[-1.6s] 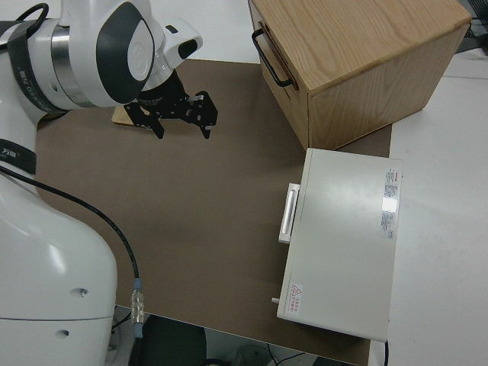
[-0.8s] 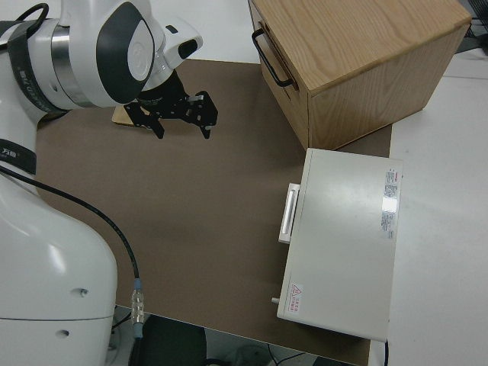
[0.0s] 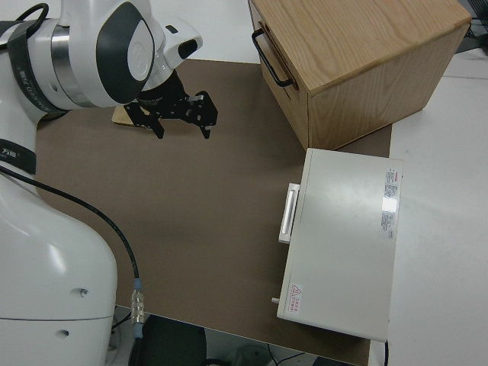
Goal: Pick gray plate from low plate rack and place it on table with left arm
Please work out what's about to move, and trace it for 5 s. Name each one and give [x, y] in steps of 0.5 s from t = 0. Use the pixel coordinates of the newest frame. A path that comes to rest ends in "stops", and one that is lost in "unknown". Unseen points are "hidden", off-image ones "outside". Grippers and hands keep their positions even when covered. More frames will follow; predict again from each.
gray plate: hidden hidden hidden hidden [31, 174] [38, 180] [44, 184] [51, 187] stops

